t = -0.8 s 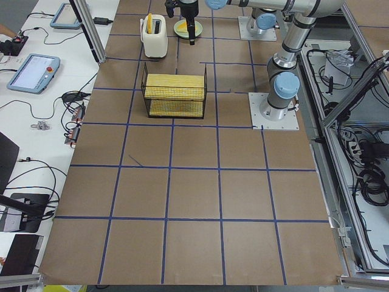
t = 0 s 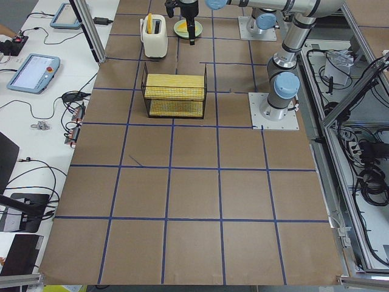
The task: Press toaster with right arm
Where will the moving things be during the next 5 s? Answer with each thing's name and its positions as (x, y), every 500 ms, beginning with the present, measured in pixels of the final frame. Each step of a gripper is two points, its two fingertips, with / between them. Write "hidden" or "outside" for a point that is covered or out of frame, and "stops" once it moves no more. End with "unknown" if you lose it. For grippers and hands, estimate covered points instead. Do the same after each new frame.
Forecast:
left gripper: outside outside outside outside (156, 9)/(156, 8) (156, 11)/(156, 11) (156, 15)/(156, 14) (156, 17)/(156, 16) (155, 19)/(155, 18) stops

